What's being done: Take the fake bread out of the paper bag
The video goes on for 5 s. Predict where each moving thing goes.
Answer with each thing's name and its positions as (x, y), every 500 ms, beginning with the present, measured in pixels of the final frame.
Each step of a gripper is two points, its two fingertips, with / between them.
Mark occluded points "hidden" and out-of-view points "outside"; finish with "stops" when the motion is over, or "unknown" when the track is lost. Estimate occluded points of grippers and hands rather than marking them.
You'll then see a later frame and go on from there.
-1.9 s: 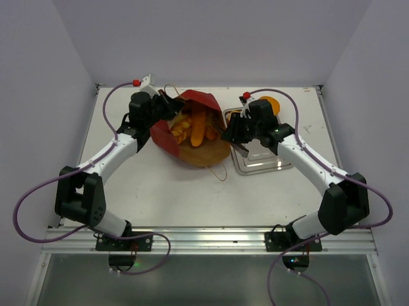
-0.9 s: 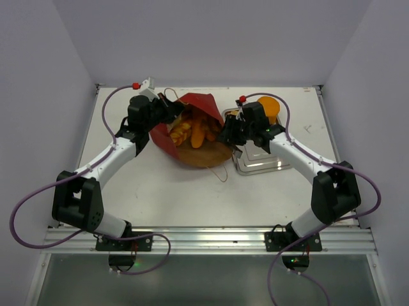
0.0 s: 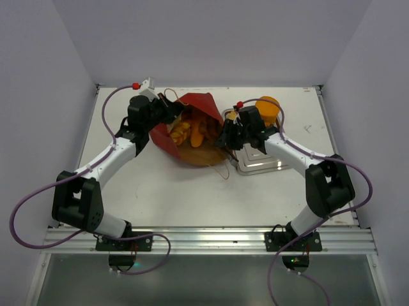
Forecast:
red paper bag: (190, 129) (190, 128) (189, 129) (188, 129) (184, 127) (180, 124) (177, 122) (176, 121) (174, 119) (170, 122) (169, 125)
metal tongs: (220, 142) (221, 142) (224, 145) (226, 145) (228, 145) (229, 145) (230, 142) (234, 136) (252, 125) (274, 142) (287, 154)
long orange baguette: (198, 126) (199, 125) (197, 127) (196, 127) (194, 127) (193, 127) (191, 121) (194, 112) (214, 92) (242, 114) (258, 132)
striped twisted loaf: (182, 131) (181, 130) (180, 130) (177, 130) (175, 130) (172, 129) (171, 128) (171, 127) (169, 126) (165, 130) (164, 133)
smooth orange bread roll: (208, 127) (207, 125) (206, 124) (203, 123) (199, 120) (194, 118) (192, 118) (191, 117) (188, 114) (184, 117) (183, 120)
toy sandwich wedge: (178, 122) (178, 122) (175, 123) (173, 123) (170, 122) (166, 121) (164, 119) (164, 119) (161, 118) (157, 123) (155, 125)
robot's left gripper: (184, 107)/(184, 107) (183, 108)/(183, 108) (180, 107)/(180, 107) (176, 105)/(176, 105) (171, 102)/(171, 102) (165, 99)/(165, 99) (163, 98)/(163, 98) (162, 97)/(162, 97) (158, 97)/(158, 97) (152, 100)/(152, 100) (151, 102)/(151, 102)
robot's right gripper: (215, 145)/(221, 146) (218, 144)/(219, 144) (221, 144)/(221, 145) (225, 146)/(226, 146) (227, 148)/(227, 148) (227, 147)/(228, 146) (228, 142)/(228, 142) (231, 139)/(231, 139) (252, 125)/(252, 125) (271, 141)/(272, 141) (286, 155)/(287, 155)

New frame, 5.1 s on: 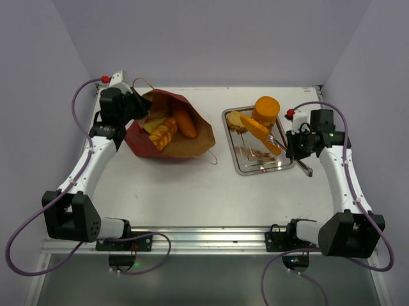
red paper bag: (169, 125) (168, 125) (168, 125) (168, 125) (168, 125) (165, 124) (159, 122) (157, 124) (157, 126) stops
metal tongs: (289, 156) (289, 154) (291, 149) (291, 145) (291, 141) (274, 153) (243, 176) (227, 183) (221, 183) (219, 182) (226, 188)
striped twisted loaf: (164, 133) (163, 135) (163, 135) (163, 135) (163, 135) (159, 133) (153, 131) (153, 133) (153, 135) stops
smooth orange bread roll: (183, 120) (183, 120) (183, 120) (183, 120) (183, 120) (180, 120) (174, 119) (173, 121) stops
toy sandwich wedge: (155, 126) (155, 126) (155, 126) (155, 126) (155, 126) (151, 125) (145, 123) (144, 126) (145, 128) stops
robot's left gripper: (151, 102)/(151, 102) (150, 103)/(150, 103) (150, 103)/(150, 103) (150, 103)/(150, 103) (150, 103)/(150, 103) (150, 103)/(150, 103) (142, 98)/(142, 98) (141, 98)/(141, 98) (142, 102)/(142, 102) (140, 103)/(140, 103) (139, 103)/(139, 103)
robot's right gripper: (288, 155)/(288, 155) (287, 155)/(288, 155) (287, 150)/(292, 148) (287, 147)/(293, 145) (288, 143)/(295, 141) (272, 149)/(276, 145) (238, 183)/(239, 177) (224, 191)/(224, 183) (225, 195)/(223, 176) (222, 191)/(220, 178) (226, 190)/(226, 188)

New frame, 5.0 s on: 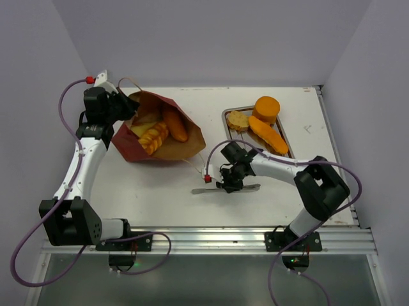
red paper bag: (157, 127) (158, 128) (160, 132) (162, 136) (161, 135) (161, 135) (162, 134) stops
metal tongs: (226, 189) (234, 175) (212, 150) (210, 150) (231, 149) (233, 150) (216, 144) (189, 136) (176, 133) (170, 135) (169, 136)
smooth orange bread roll: (174, 124) (175, 122) (178, 126) (180, 129) (180, 129) (180, 129) (180, 128) hidden (184, 128) stops
robot's left gripper: (138, 103)/(138, 103) (139, 105)/(139, 105) (147, 110)/(147, 110) (150, 114)/(150, 114) (150, 113)/(150, 113) (150, 112)/(150, 112) (151, 111)/(151, 111) (153, 113)/(153, 113) stops
robot's right gripper: (227, 191)/(227, 189) (236, 179)/(236, 176) (212, 154)/(213, 153) (209, 156)/(211, 152) (229, 155)/(232, 147) (231, 156)/(234, 147) (213, 154)/(214, 144) (191, 145)/(191, 136) (183, 141)/(182, 132) (179, 144)/(177, 135) (178, 146)/(175, 135)

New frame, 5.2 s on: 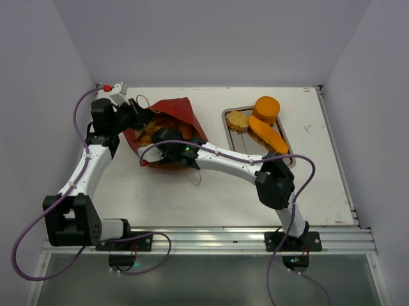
red paper bag: (165, 133) (165, 133) (165, 133) (165, 133) (165, 135) (164, 135) (162, 132) (161, 130) (160, 126) (159, 124) (158, 121)
metal tongs: (169, 136) (168, 136) (167, 136) (170, 136) (185, 137) (198, 138) (205, 138) (205, 136) (208, 130) (220, 125) (243, 117)
striped twisted loaf: (156, 132) (156, 132) (156, 132) (157, 132) (160, 135) (163, 138) (163, 140) (161, 136) (160, 127) (169, 115) (190, 96)
toy sandwich wedge: (150, 126) (150, 126) (150, 126) (150, 126) (155, 129) (158, 131) hidden (162, 137) (162, 136) (161, 134) (160, 133)
robot's left gripper: (155, 114)/(155, 114) (156, 114)/(156, 114) (156, 115)/(156, 115) (156, 115)/(156, 115) (154, 114)/(154, 114) (152, 111)/(152, 111) (149, 107)/(149, 107) (149, 105)/(149, 105) (148, 101)/(148, 101) (146, 98)/(146, 98) (145, 96)/(145, 96)
robot's right gripper: (177, 146)/(174, 135) (176, 145)/(173, 133) (175, 143)/(174, 137) (177, 144)/(177, 138) (191, 143)/(191, 138) (197, 139)/(198, 134) (199, 143)/(200, 138) (200, 141)/(201, 137) (203, 133)/(205, 129) (212, 129)/(214, 124) (232, 119)/(235, 114)

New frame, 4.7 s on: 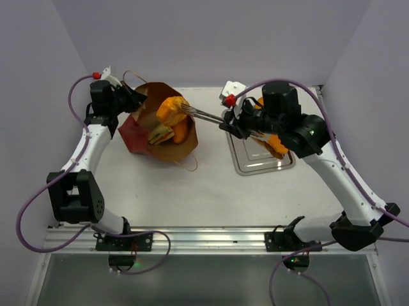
metal tongs: (226, 123) (252, 116) (275, 127) (294, 149) (294, 161) (285, 152) (277, 139) (268, 143) (259, 149) (251, 155) (244, 167)
striped twisted loaf: (173, 111) (200, 92) (232, 99) (257, 121) (258, 142) (256, 147) (254, 141) stops
robot's left gripper: (146, 97)/(146, 97) (145, 96)/(145, 96) (144, 97)/(144, 97) (145, 101)/(145, 101) (145, 102)/(145, 102) (145, 103)/(145, 103) stops
robot's right gripper: (220, 125)/(222, 120) (243, 115)/(246, 111) (268, 126)/(271, 123) (288, 147)/(292, 144) (287, 163)/(291, 160) (281, 156)/(284, 153) (274, 142)/(277, 139) (270, 139)/(274, 135) (269, 136)/(275, 132) (251, 150)/(254, 145) (244, 166)/(245, 161)

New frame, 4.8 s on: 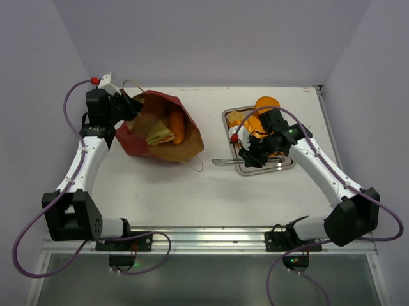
metal tongs: (248, 161) (235, 180) (208, 190) (208, 190) (209, 189) (209, 181) (209, 158) (208, 137) (200, 134) (186, 132) (176, 131)
robot's right gripper: (245, 166)/(246, 160) (234, 185)/(233, 180) (208, 195)/(208, 188) (209, 198)/(209, 184) (212, 197)/(212, 185) (217, 192)/(217, 191) (214, 154)/(214, 150) (210, 143)/(211, 135) (205, 138)/(207, 130) (192, 141)/(191, 132) (189, 137)/(188, 129)

